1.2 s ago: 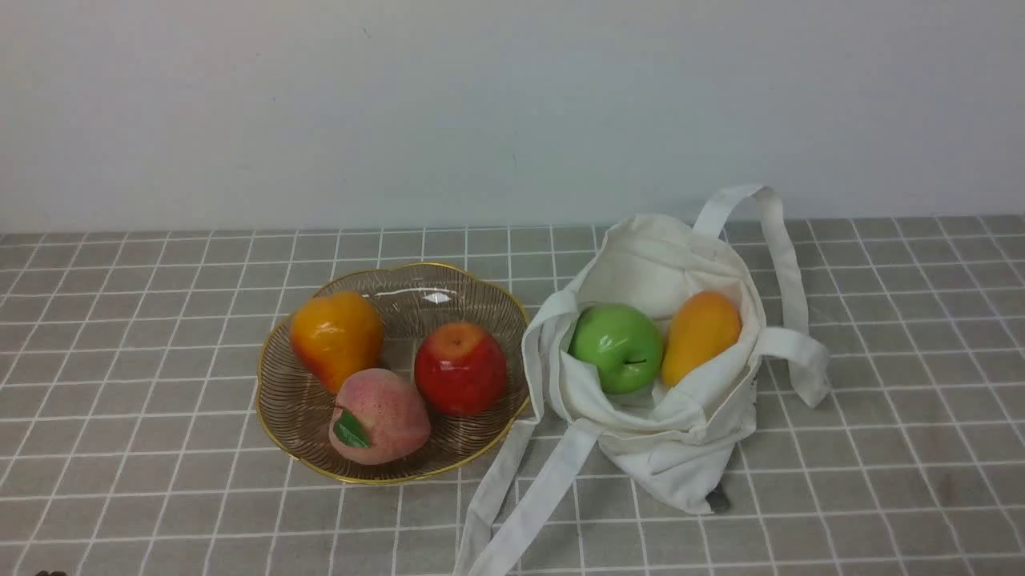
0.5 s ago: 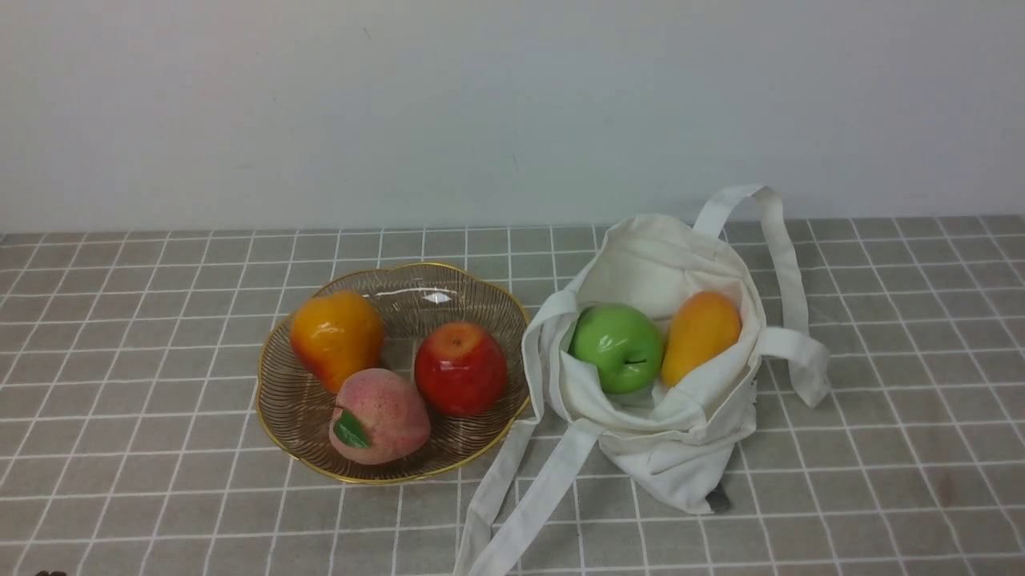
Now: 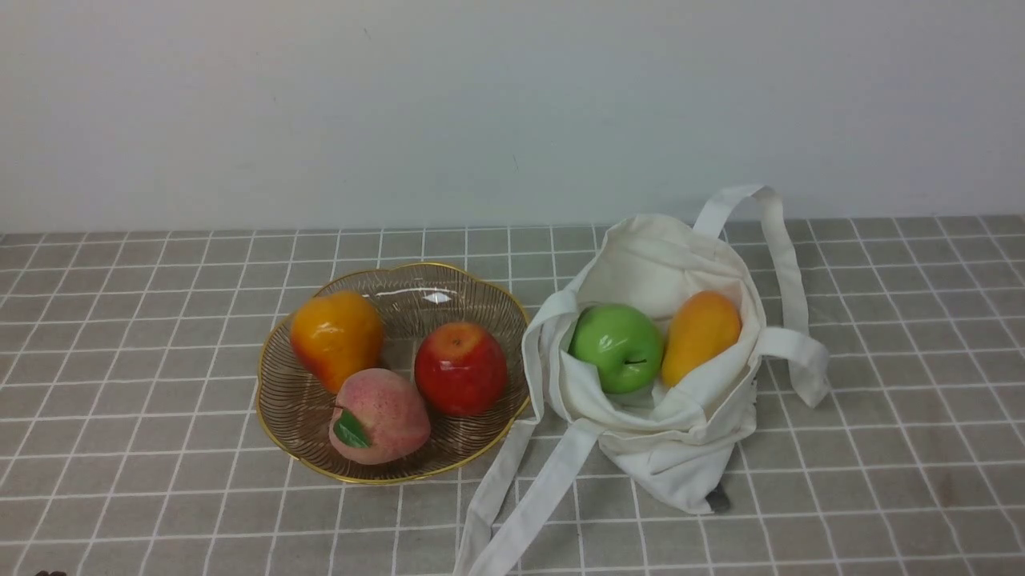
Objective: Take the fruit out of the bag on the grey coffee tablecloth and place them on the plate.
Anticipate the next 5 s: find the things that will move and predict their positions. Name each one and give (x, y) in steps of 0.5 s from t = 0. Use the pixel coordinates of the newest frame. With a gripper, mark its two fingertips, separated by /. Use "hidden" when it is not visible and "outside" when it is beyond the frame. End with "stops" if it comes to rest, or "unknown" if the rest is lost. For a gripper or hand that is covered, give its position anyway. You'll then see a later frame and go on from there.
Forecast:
green apple: (617, 349) (617, 349) (617, 349) (617, 349) (617, 349) (617, 349) (617, 345) (616, 343) (637, 309) (573, 282) (442, 274)
robot's right gripper: outside outside outside outside (815, 462)/(816, 462) (635, 320)/(658, 312) (597, 331)/(662, 306) (595, 344)/(654, 323) (615, 342)/(672, 315) (559, 191)/(627, 168) (427, 285)/(492, 262)

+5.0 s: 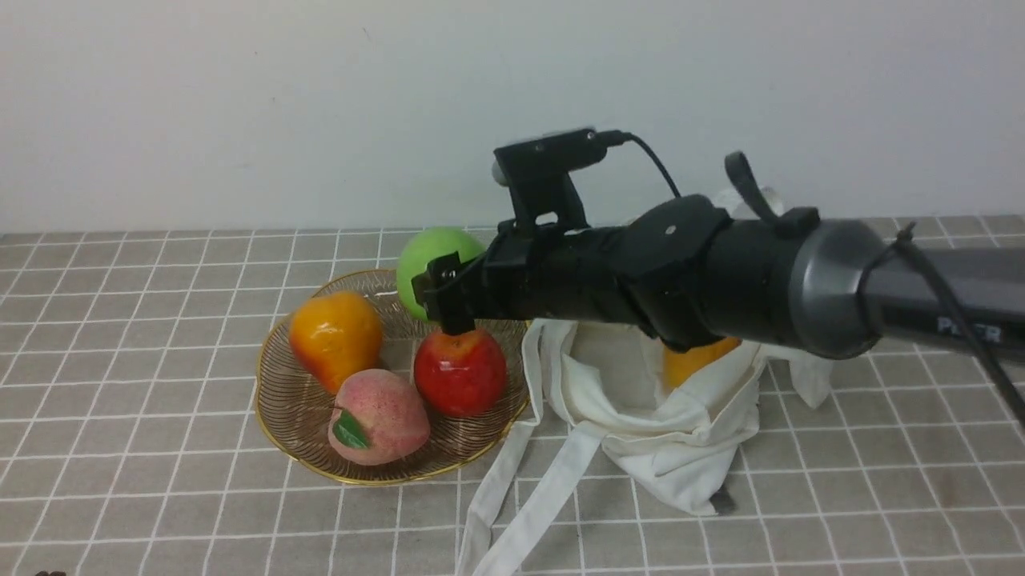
green apple: (442, 274) (421, 300) (425, 309) (434, 308) (424, 312) stops
robot's right gripper: (427, 285)/(492, 262) (427, 278)/(501, 252) (488, 276)/(526, 252) (798, 267)/(798, 266) (997, 429)/(997, 429) outside outside outside outside stops

